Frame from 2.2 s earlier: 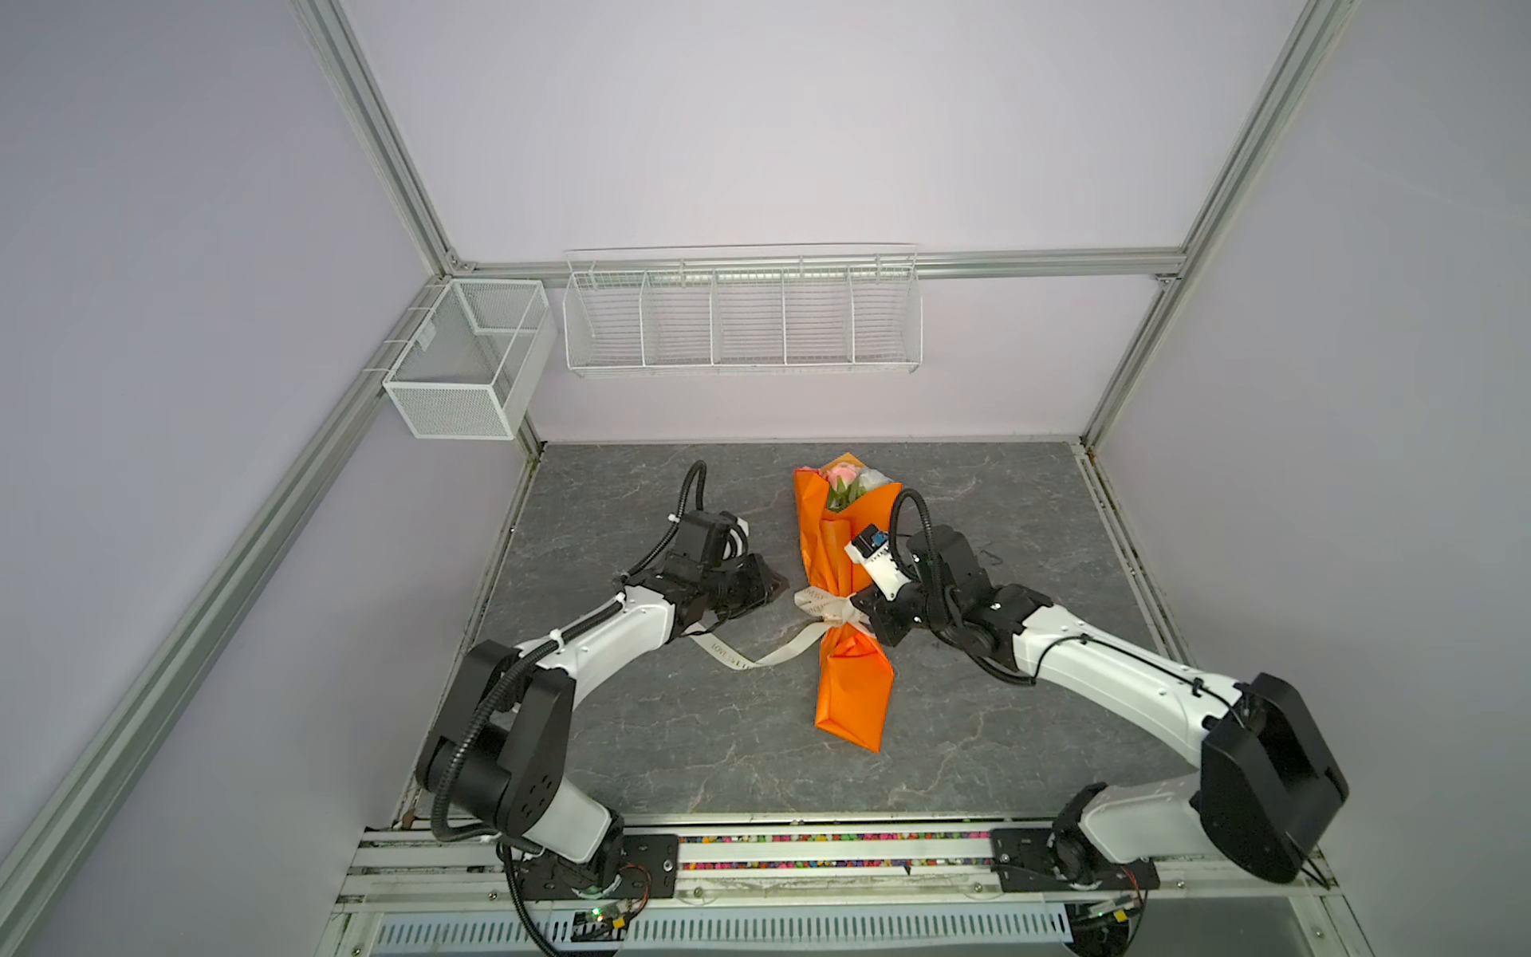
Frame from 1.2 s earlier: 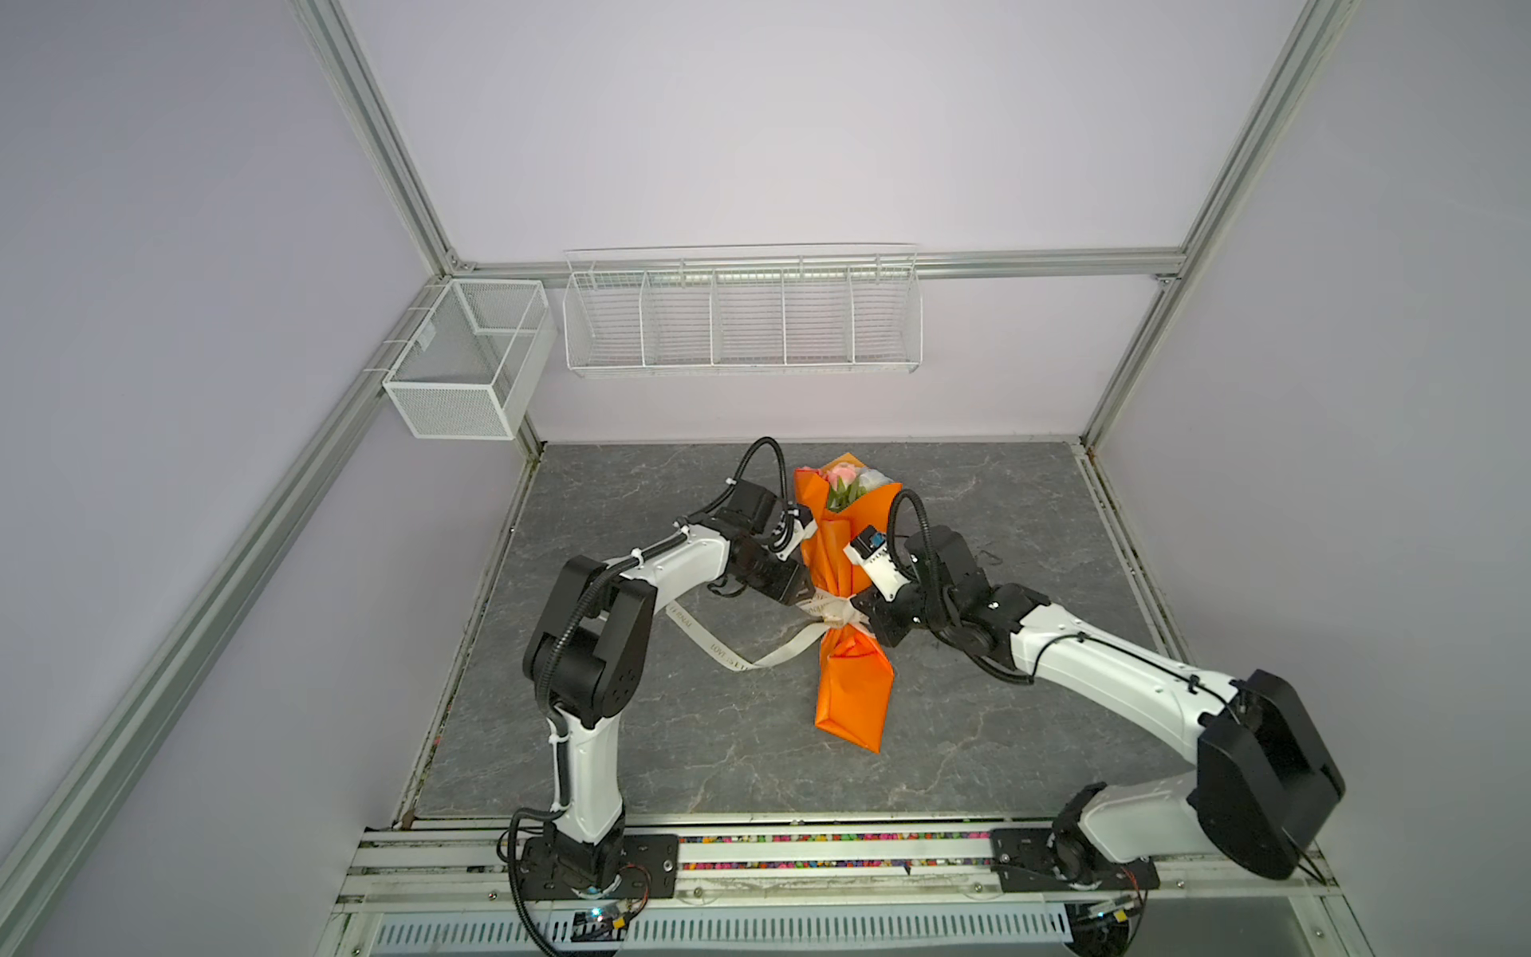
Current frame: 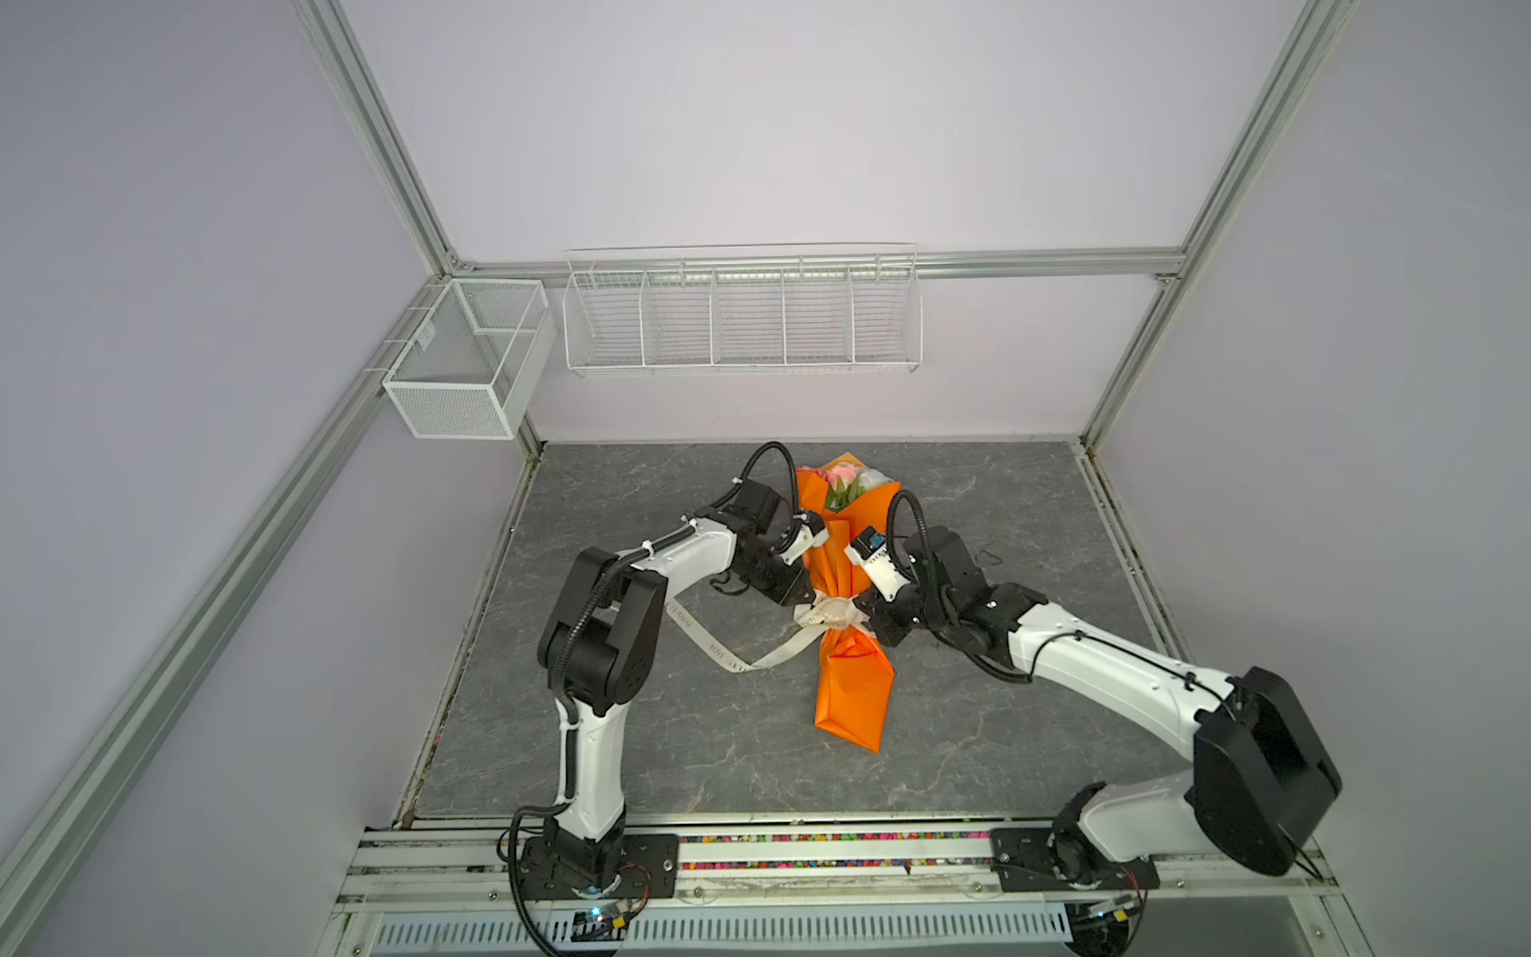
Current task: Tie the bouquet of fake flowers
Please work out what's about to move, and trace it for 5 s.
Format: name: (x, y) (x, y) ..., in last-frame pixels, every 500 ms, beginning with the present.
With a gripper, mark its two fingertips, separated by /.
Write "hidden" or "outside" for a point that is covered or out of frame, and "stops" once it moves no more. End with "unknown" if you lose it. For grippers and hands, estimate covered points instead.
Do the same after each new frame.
cream ribbon: (785, 629) (787, 623) (789, 623) (791, 626) (794, 629) (791, 629) (780, 629) (788, 621) (808, 616) (838, 627) (846, 632)
robot's left gripper: (811, 597)/(816, 600) (784, 588)/(786, 588) (747, 611)/(749, 610) (741, 645)/(747, 637) (748, 635)/(768, 623) (764, 582)/(791, 583) (717, 621)/(748, 621) (735, 626)/(737, 626) (781, 616)/(783, 616) (876, 672)/(878, 674) (935, 681)/(941, 693)
robot's right gripper: (855, 603)/(856, 601) (856, 594)/(857, 593) (855, 592)/(857, 591) (851, 586)/(853, 585) (851, 586)/(852, 585) (855, 583)/(856, 583) (855, 586)/(857, 585) (855, 588)/(857, 587) (853, 572)/(855, 572) stops

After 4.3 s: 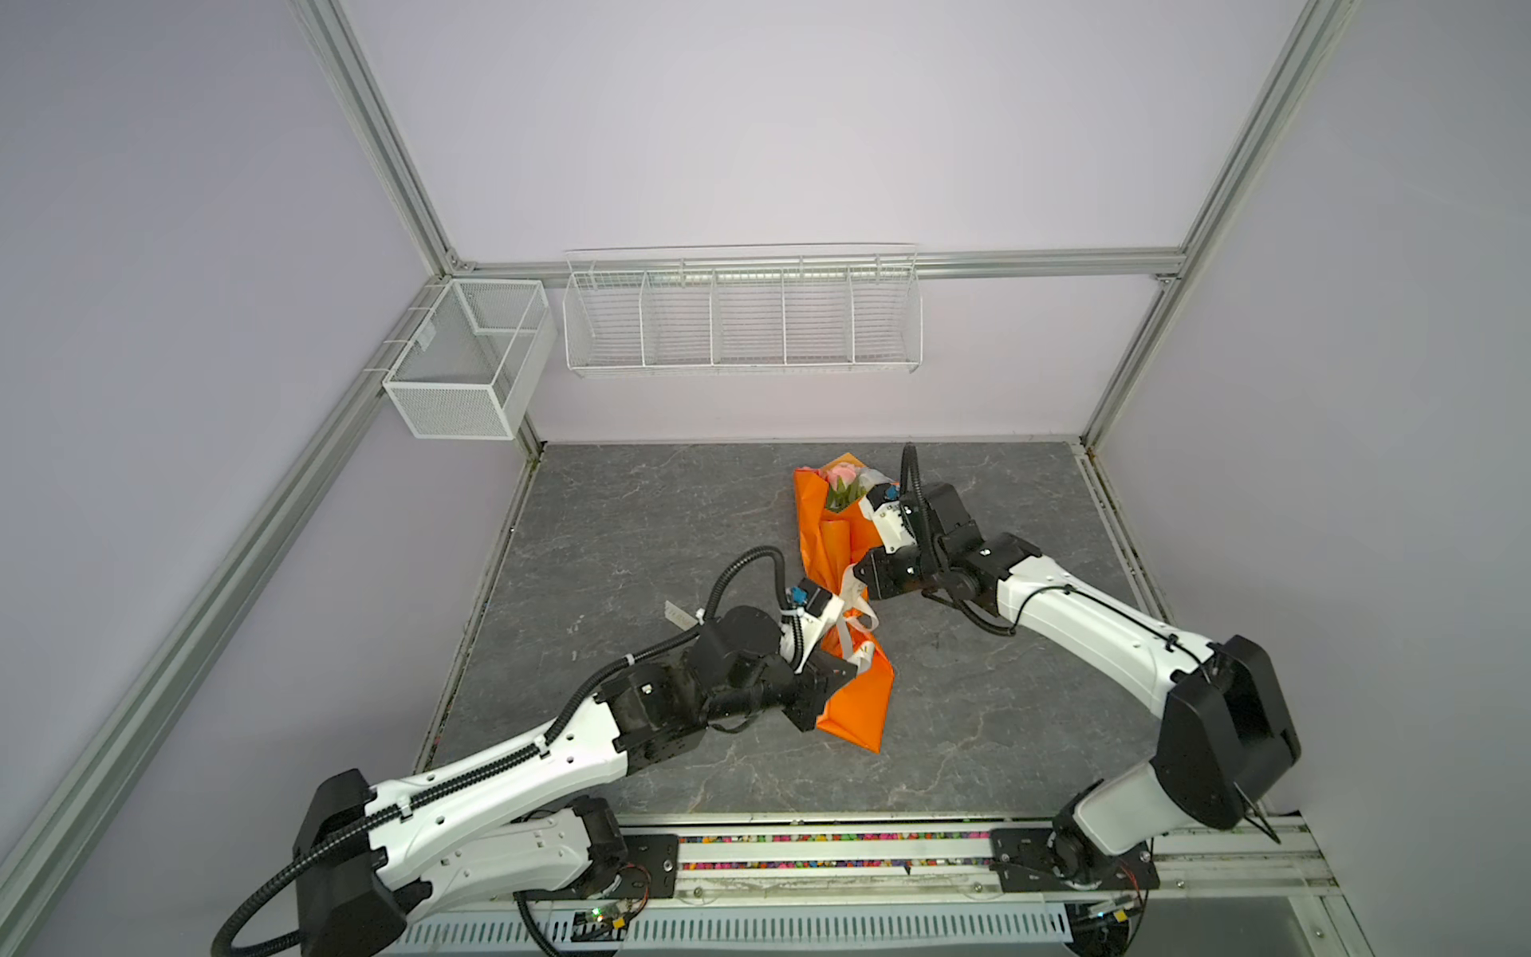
robot's left gripper: (852, 666)/(853, 668) (911, 688)/(915, 695) (932, 681)/(946, 707) (805, 613)/(833, 634) (789, 590)/(817, 600) (802, 598)/(817, 594) (819, 612)/(838, 613) (825, 603)/(844, 606) (831, 598)/(833, 598) stops
robot's right gripper: (855, 571)/(857, 571) (859, 569)/(861, 569) (860, 568)/(862, 568) (853, 575)/(854, 574) (838, 590)/(840, 589) (829, 594)/(831, 593) (819, 592)/(823, 593) (818, 587)/(822, 588) (840, 589)/(861, 590) (869, 679)/(891, 665) (863, 672)/(878, 658)

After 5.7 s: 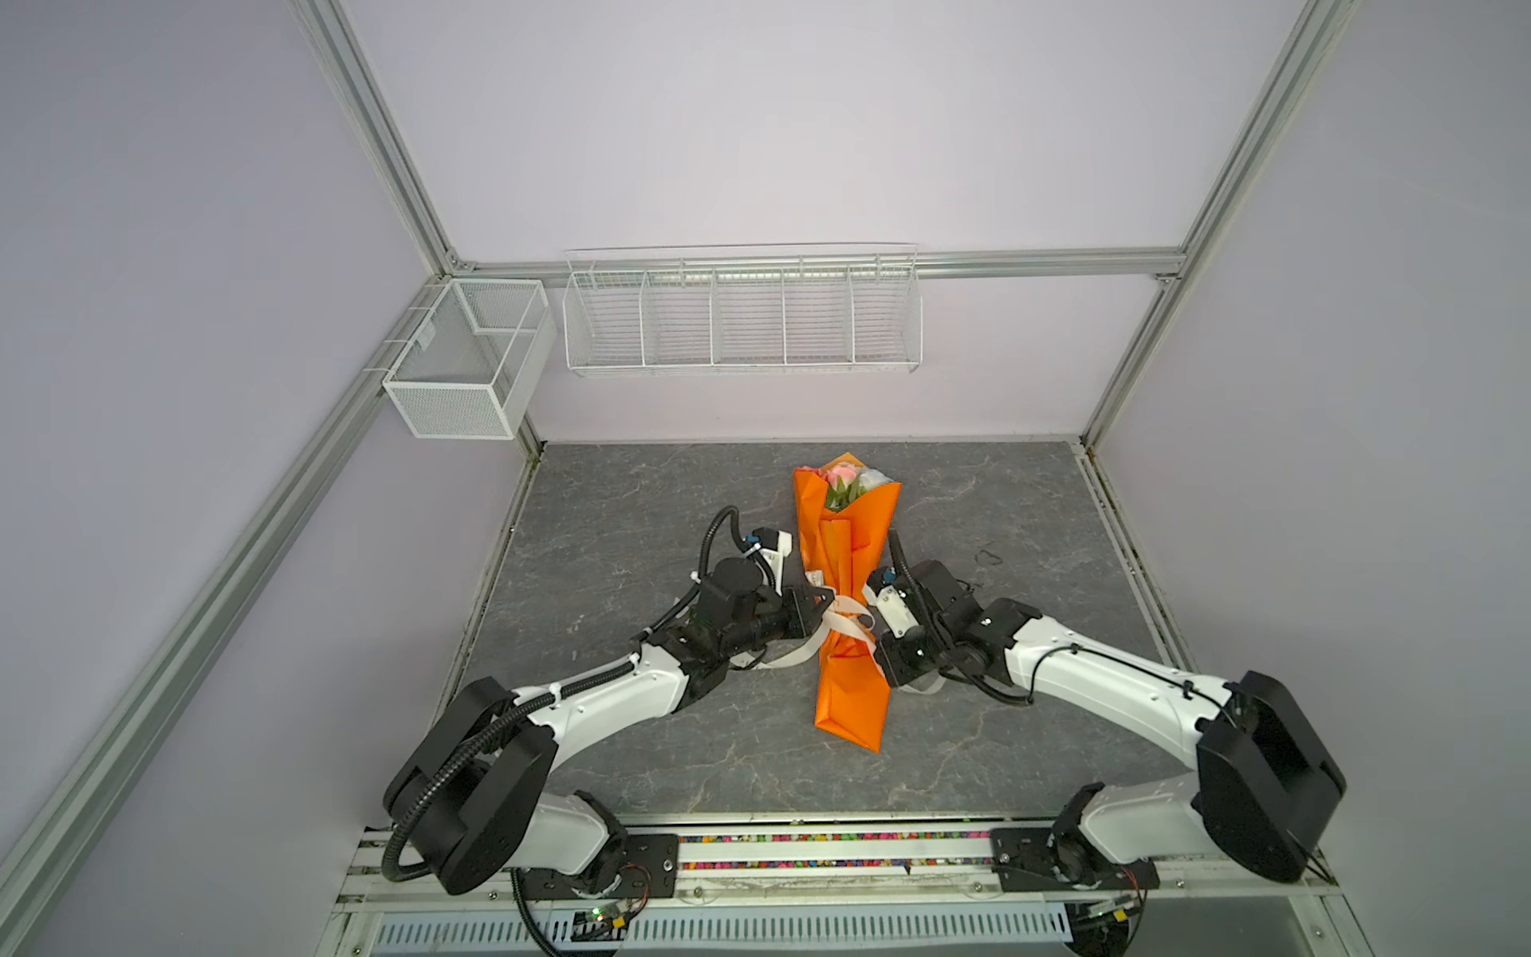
robot's left gripper: (831, 596)/(832, 596) (792, 634)/(804, 626) (753, 653)/(773, 640) (816, 569)/(840, 582) (829, 600)/(850, 621) (827, 605)/(846, 627) (837, 610)/(840, 613) (839, 602)/(840, 603) (837, 616)/(838, 617) (839, 619)/(839, 621) (845, 625)/(846, 627)
robot's right gripper: (876, 658)/(877, 657) (854, 654)/(855, 654) (861, 650)/(862, 650) (863, 649)/(865, 649) (861, 649)/(863, 649) (862, 651)/(864, 651) (862, 650)/(864, 650) (861, 643)/(863, 643) (854, 632)/(857, 634) (873, 603)/(891, 607) (843, 596)/(852, 597)

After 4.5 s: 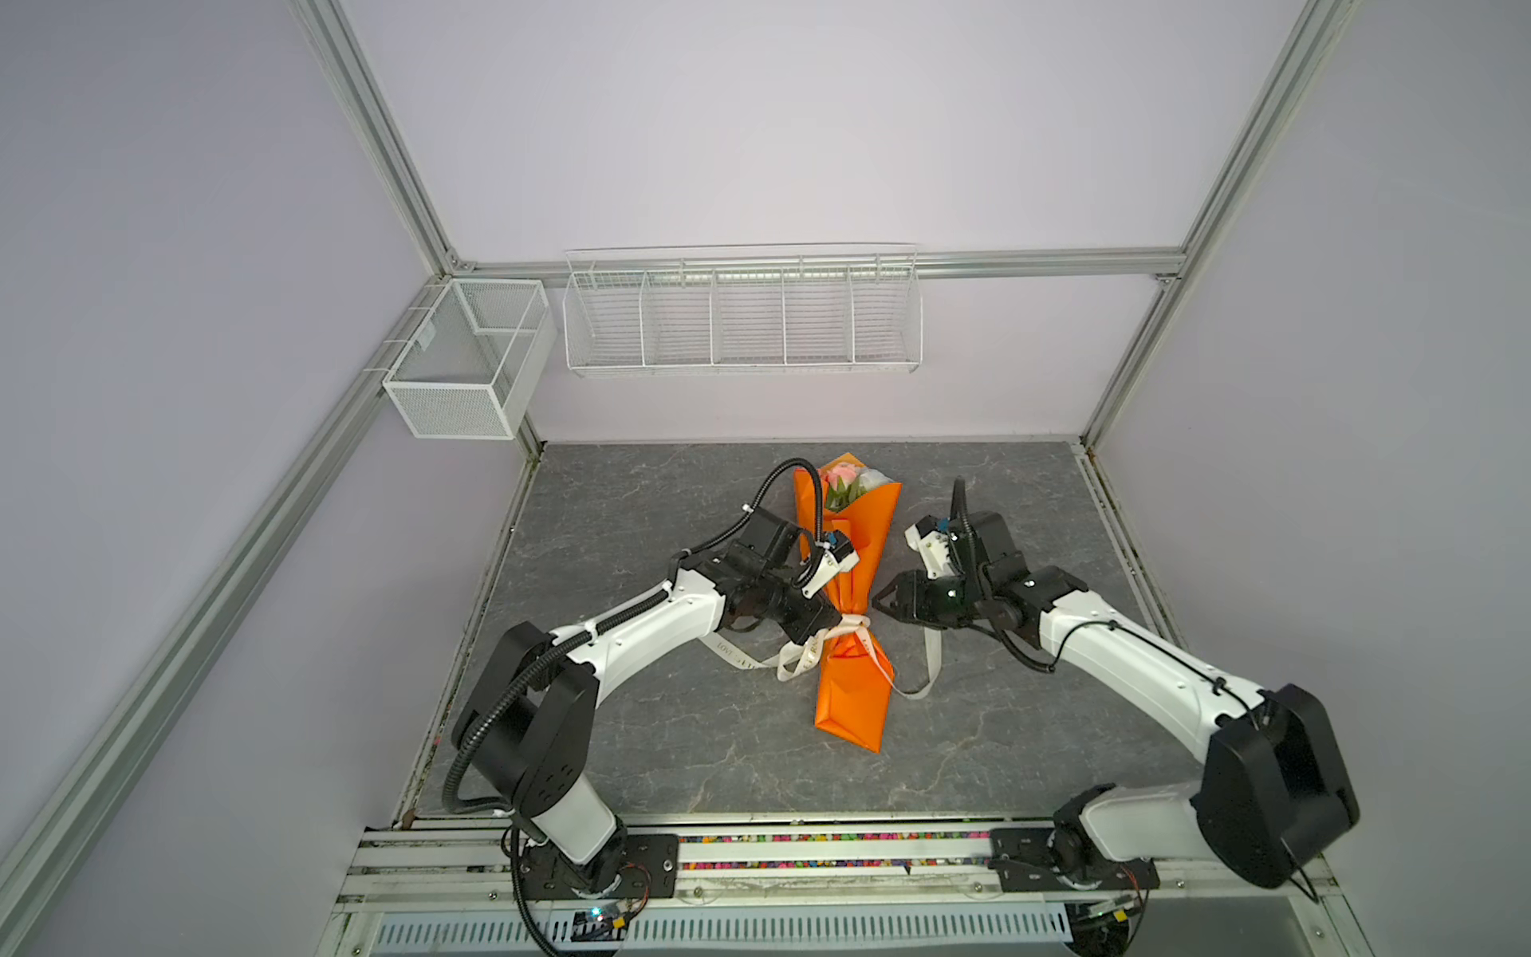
robot's left gripper: (839, 619)/(839, 621) (845, 625)/(846, 627) (847, 634)/(848, 635) (852, 633)/(852, 634) (853, 642)/(854, 644) (848, 652)/(849, 653) (847, 652)/(847, 653) (832, 628)/(849, 647) (799, 631)/(820, 637) (808, 650)/(824, 653) (826, 644)/(827, 644)
robot's right gripper: (873, 603)/(891, 607) (843, 596)/(852, 597) (852, 633)/(865, 630) (849, 622)/(862, 617) (844, 636)/(856, 633) (846, 640)/(856, 638) (850, 621)/(852, 620) (859, 617)/(862, 616) stops

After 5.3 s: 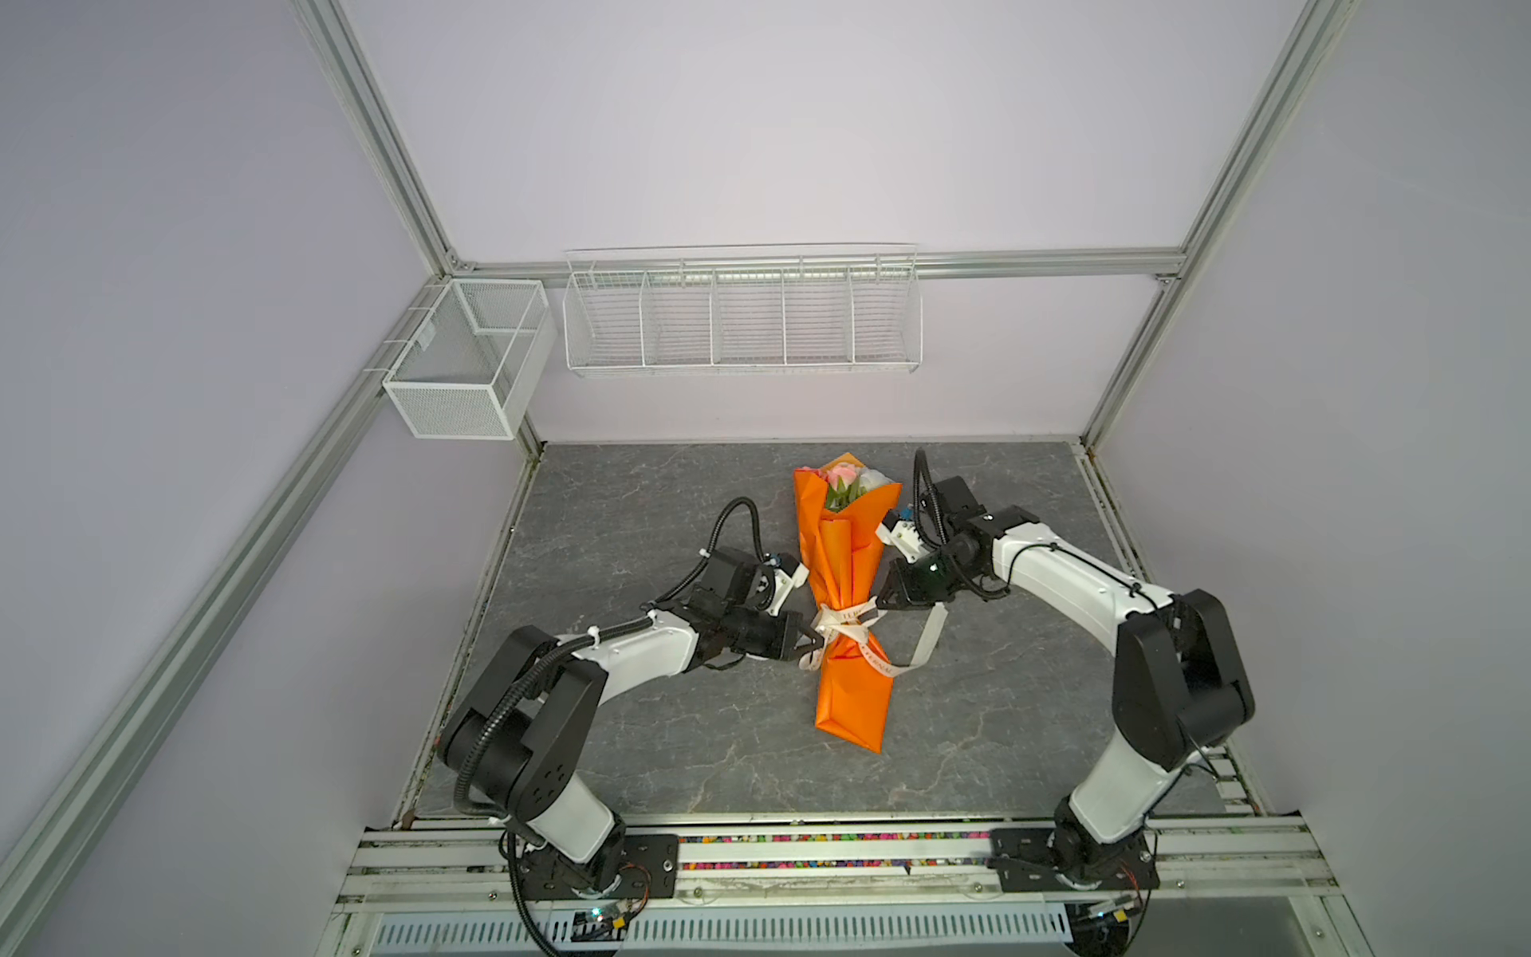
orange-wrapped flower bouquet: (847, 598) (847, 598) (847, 598) (847, 598) (847, 598) (855, 600) (852, 603) (850, 599) (853, 589) (874, 584) (880, 581)
cream ribbon: (856, 634) (847, 634) (839, 634) (833, 632) (821, 630) (831, 635) (832, 639) (830, 633) (830, 626) (845, 625) (856, 632)
robot's left gripper: (821, 643)/(822, 644) (803, 644)/(804, 643) (788, 640)/(789, 640) (790, 631)/(791, 631) (779, 626)/(780, 626) (783, 631)/(784, 631) (770, 633)/(772, 632) (759, 630)/(760, 630) (743, 611)/(744, 610) (692, 604)/(694, 604) (760, 603)/(779, 604)
robot's right gripper: (878, 605)/(881, 605) (899, 609)/(901, 609) (910, 615)/(912, 615) (913, 611)/(915, 611) (936, 610)/(938, 610) (959, 631)/(961, 632) (981, 634)/(983, 635) (987, 627)/(989, 628) (982, 624)/(984, 625) (1018, 627)/(1020, 628) (1000, 626)/(1002, 626)

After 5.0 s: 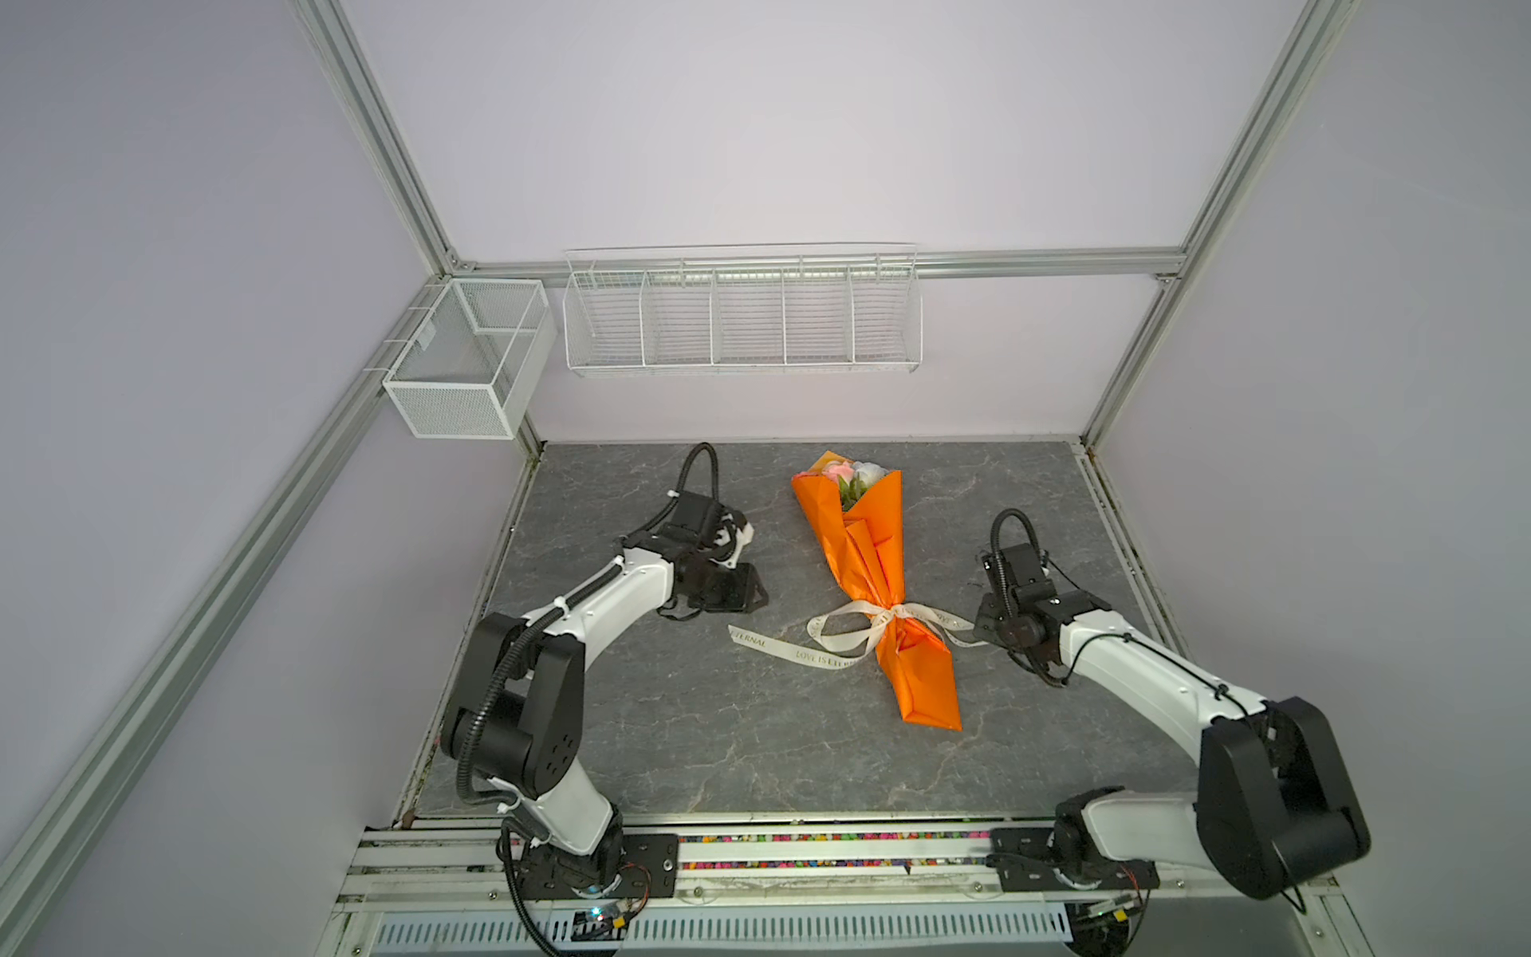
orange-wrapped flower bouquet: (880, 581) (880, 581) (879, 582) (871, 584) (862, 587) (854, 589) (846, 589) (840, 589) (840, 589) (841, 585) (845, 576)
cream ribbon: (856, 632) (856, 632) (856, 632) (849, 632) (842, 632) (834, 631) (824, 630) (816, 629) stops
robot's left gripper: (748, 601)/(767, 601) (804, 627)/(827, 630) (813, 631)/(836, 637) (809, 623)/(813, 625) (782, 616)/(783, 616) (747, 608)/(748, 608) (723, 606)/(740, 607) (725, 569)/(761, 569) (796, 582)/(825, 571) (823, 574)/(835, 567) (818, 563)/(837, 551)
robot's right gripper: (1002, 626)/(1004, 626) (987, 624)/(989, 625) (982, 622)/(984, 623) (982, 623)/(984, 623) (993, 625)/(995, 625) (988, 621)/(990, 622) (970, 609)/(991, 616) (953, 556)/(987, 566) (857, 574)/(884, 585) (859, 578)/(874, 587) (867, 557)/(887, 568)

